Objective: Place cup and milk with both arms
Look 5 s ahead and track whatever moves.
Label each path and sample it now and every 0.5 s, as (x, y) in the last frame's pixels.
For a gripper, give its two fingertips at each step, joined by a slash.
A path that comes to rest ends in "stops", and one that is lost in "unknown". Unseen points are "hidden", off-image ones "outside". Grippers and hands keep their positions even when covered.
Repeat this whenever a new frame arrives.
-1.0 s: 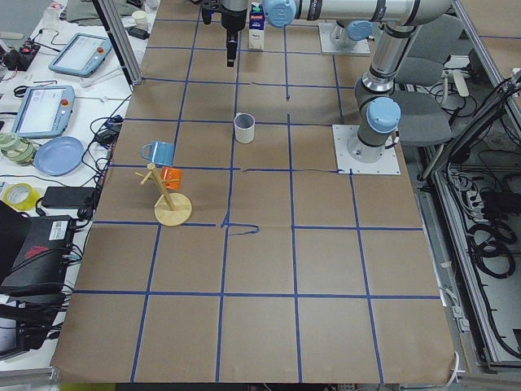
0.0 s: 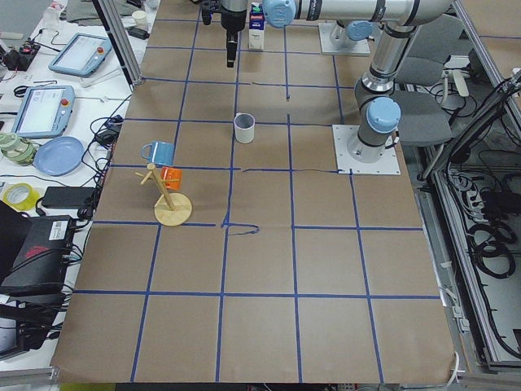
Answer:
robot's left gripper: (230, 68)/(230, 51) (231, 67)/(231, 50) (235, 65)/(235, 49) (234, 66)/(234, 50) (235, 67)/(235, 50) (239, 76)/(239, 59) (246, 117)/(245, 100) (251, 139)/(249, 120) (250, 141)/(248, 123) (247, 140)/(246, 127) (247, 133)/(246, 131)
robot's right gripper: outside outside outside outside outside outside outside outside (252, 4)/outside (254, 13)/(253, 2) (258, 20)/(257, 9)

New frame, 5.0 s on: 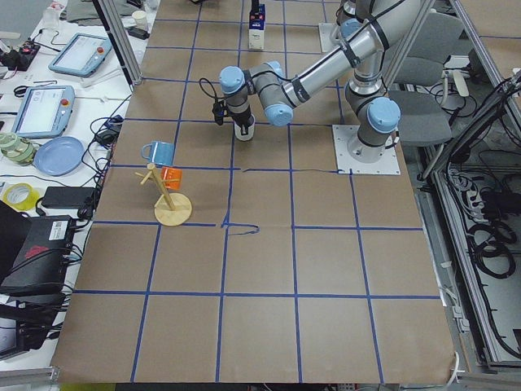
white cup: (244, 126) (238, 110) (234, 89) (235, 79) stops
blue and white milk carton: (256, 27) (256, 27) (256, 24) (253, 19) (250, 19) (246, 28) (241, 42) (240, 50) (239, 54) stops
robot's left gripper: (247, 133)/(246, 131) (242, 117)/(241, 116) (237, 91)/(237, 90) (239, 83)/(239, 82) (241, 81)/(241, 80) (235, 78)/(232, 66) (223, 80)/(223, 63) (227, 78)/(229, 62) stops
robot's right gripper: (258, 19)/(257, 8) (258, 23)/(257, 12) (256, 21)/(256, 14) (254, 18)/(254, 13) (250, 15)/(250, 10) (248, 21)/(249, 16) (239, 36)/(241, 30) (238, 43)/(239, 37) (238, 47)/(240, 41) (237, 40)/(239, 29) (239, 5)/outside

